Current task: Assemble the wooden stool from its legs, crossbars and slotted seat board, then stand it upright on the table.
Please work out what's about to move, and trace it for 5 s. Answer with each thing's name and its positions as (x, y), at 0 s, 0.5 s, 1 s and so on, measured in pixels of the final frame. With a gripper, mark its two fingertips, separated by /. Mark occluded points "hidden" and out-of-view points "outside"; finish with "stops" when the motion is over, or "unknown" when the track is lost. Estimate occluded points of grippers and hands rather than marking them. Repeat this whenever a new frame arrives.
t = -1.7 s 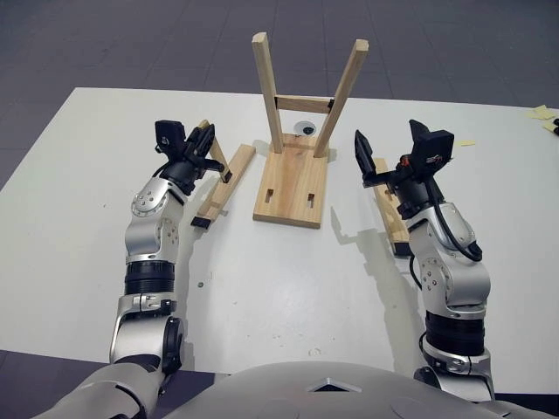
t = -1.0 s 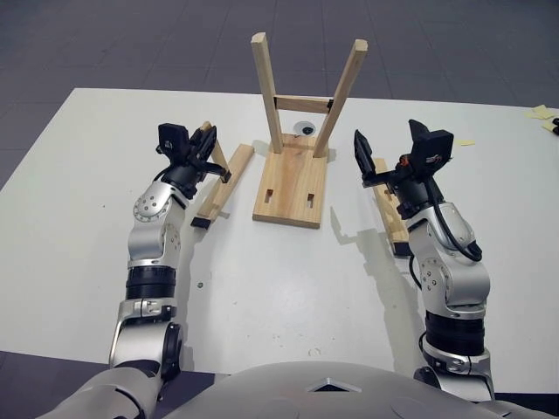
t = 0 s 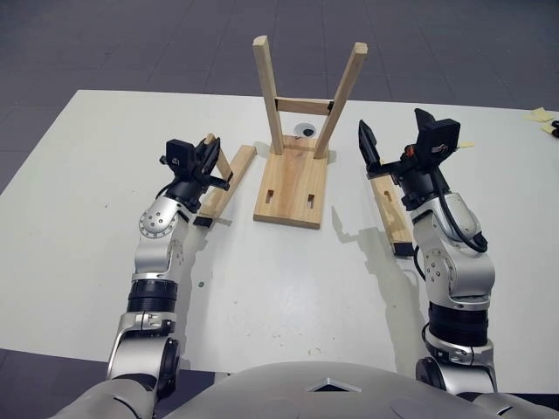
wooden leg with crossbar: (224, 178) (225, 176) (222, 175) (213, 175) (204, 175) stops
left gripper: (204, 140)/(219, 138) (208, 134)/(224, 134) (201, 124)/(220, 126) (175, 108)/(204, 110) (149, 93)/(188, 95) (136, 63)/(196, 64) (129, 63)/(196, 63) (95, 17)/(175, 17) (143, 84)/(205, 85) (148, 83)/(211, 85) (150, 74)/(213, 76)
right gripper: (361, 120)/(416, 108) (359, 118)/(414, 106) (356, 117)/(412, 105) (354, 117)/(410, 104) (352, 118)/(408, 104) (349, 120)/(404, 106) (348, 120)/(403, 107) (347, 120)/(401, 107) (345, 123)/(398, 109) stops

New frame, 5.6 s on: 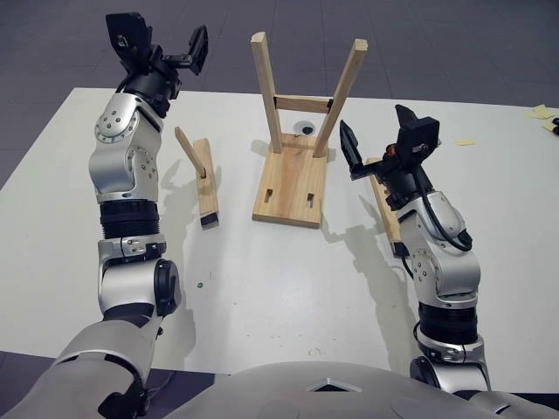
wooden leg with crossbar: (202, 175) (205, 175) (204, 175) (202, 175) (202, 175) (204, 171) (205, 136) (226, 27) (338, 66) (348, 74) (353, 83)
left gripper: (131, 23)/(204, 25) (164, 81)/(226, 83) (141, 60)/(207, 61) (137, 90)/(206, 97) (174, 189)/(223, 191) (182, 197)/(210, 201) (185, 166)/(208, 170) (200, 55)/(231, 64) (293, 96)/(315, 124) (296, 107)/(317, 134) (299, 116)/(319, 143)
right gripper: (341, 120)/(397, 105) (343, 125)/(397, 111) (333, 134)/(384, 119) (334, 147)/(384, 132) (333, 148)/(384, 134) (334, 147)/(386, 134) (343, 123)/(388, 115) (372, 21)/(391, 28) (375, 0)/(394, 0) (381, 5)/(399, 7) (383, 19)/(402, 26)

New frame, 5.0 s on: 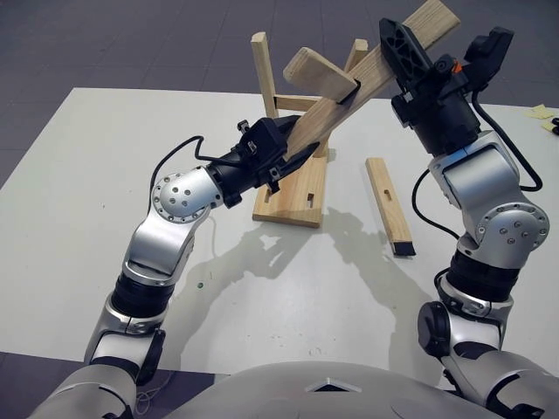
wooden seat board with two legs and crossbar: (298, 148) (298, 148) (299, 148) (287, 151) (283, 154) (282, 154) (280, 154) (278, 153) (279, 153) (285, 151) (288, 150)
wooden leg with crossbar: (353, 83) (356, 83) (360, 151) (378, 135) (377, 131) (371, 128) (368, 127) (365, 131) (361, 138) (357, 145) (356, 148)
left gripper: (299, 116)/(319, 143) (148, 0)/(222, 5) (194, 151)/(239, 178) (214, 151)/(253, 181) (229, 148)/(266, 180) (230, 138)/(268, 170) (223, 130)/(263, 161) (216, 127)/(257, 157) (216, 127)/(257, 156) (218, 129)/(259, 158) (222, 132)/(262, 162)
right gripper: (383, 19)/(402, 26) (388, 32)/(405, 39) (373, 117)/(390, 120) (385, 98)/(403, 101) (382, 95)/(399, 96) (371, 93)/(387, 91) (364, 94)/(379, 88) (359, 100)/(372, 91) (353, 109)/(367, 101) (352, 115)/(367, 110) (353, 119)/(369, 115)

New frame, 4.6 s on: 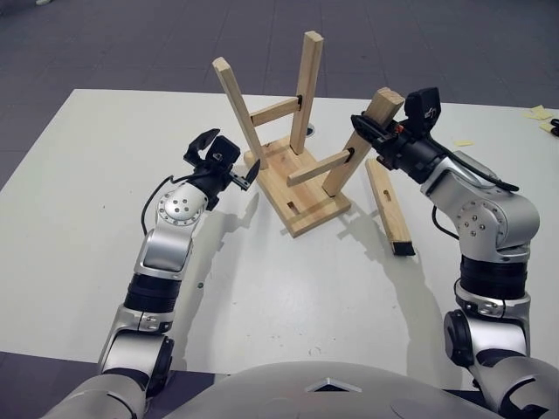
slotted wooden leg: (390, 204) (390, 204) (390, 204) (390, 204) (390, 204) (391, 204) (395, 198) (409, 146) (447, 14) (359, 19) (316, 33)
left gripper: (219, 129)/(259, 159) (223, 133)/(262, 162) (224, 136)/(263, 167) (214, 134)/(254, 162) (206, 132)/(248, 159) (206, 134)/(249, 161) (203, 130)/(248, 156) (192, 91)/(245, 108) (192, 0)/(253, 0) (237, 0)/(287, 0) (284, 0)/(258, 0)
right gripper: (352, 116)/(368, 112) (353, 120)/(369, 115) (350, 103)/(370, 102) (429, 33)/(460, 33) (436, 87)/(472, 84) (379, 206)/(413, 199) (389, 215)/(411, 209) (400, 164)/(427, 158) (427, 34)/(469, 20) (341, 40)/(382, 10) (316, 84)/(351, 46)

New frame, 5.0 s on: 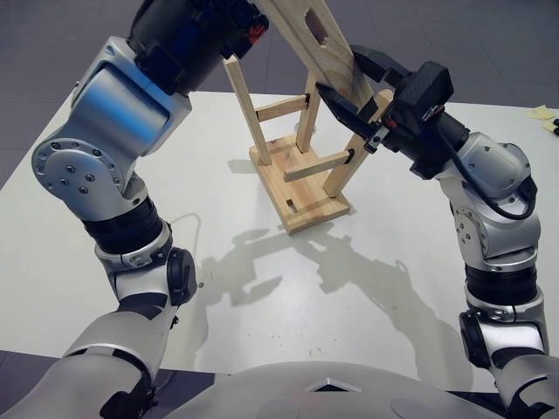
wooden leg with crossbar: (355, 146) (355, 146) (355, 146) (355, 146) (355, 146) (355, 146) (331, 154) (307, 162) (282, 170) (285, 171) (288, 172)
slotted wooden leg: (316, 33) (309, 30) (302, 27) (294, 24) (219, 16) (144, 7) (153, 44) (162, 81) (171, 119) (204, 134) (211, 139)
left gripper: (284, 0)/(258, 0) (274, 0)/(252, 0) (265, 0)/(246, 0) (255, 0)/(240, 0) (160, 0)/(162, 0) (66, 0)/(83, 0) (91, 20)/(107, 20) (116, 40)/(131, 41) (141, 59)/(155, 61) (176, 75)/(190, 77) (186, 81)/(199, 82)
right gripper: (316, 84)/(351, 46) (318, 79)/(353, 42) (320, 75)/(355, 38) (321, 71)/(357, 33) (375, 64)/(429, 35) (428, 57)/(501, 37) (386, 95)/(445, 68) (345, 132)/(388, 100) (303, 170)/(331, 131) (297, 173)/(325, 136) (296, 174)/(325, 138)

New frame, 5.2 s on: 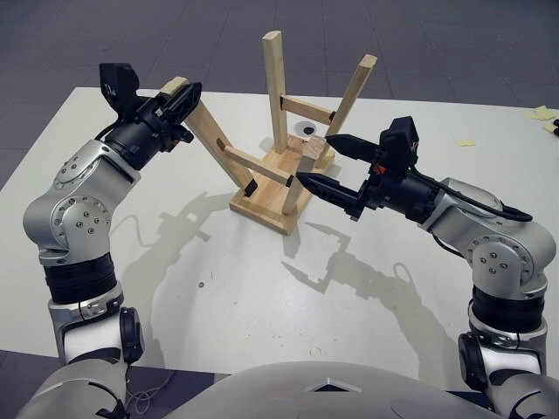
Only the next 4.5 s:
slotted wooden leg: (211, 140) (212, 140) (212, 140) (208, 136) (198, 126) (207, 137) (215, 141) (217, 142) (223, 143) (223, 142)
left gripper: (187, 82)/(201, 84) (187, 82)/(201, 84) (187, 83)/(202, 84) (181, 78)/(196, 80) (167, 66)/(182, 69) (177, 79)/(192, 81) (193, 86)/(207, 88) (196, 88)/(211, 91) (204, 91)/(218, 93) (204, 90)/(218, 93)
right gripper: (296, 175)/(325, 138) (298, 172)/(324, 143) (301, 169)/(324, 148) (302, 168)/(323, 151) (302, 169)/(323, 153) (302, 169)/(322, 153) (301, 169)/(322, 153) (301, 168)/(321, 152) (301, 165)/(323, 148) (296, 153)/(318, 129)

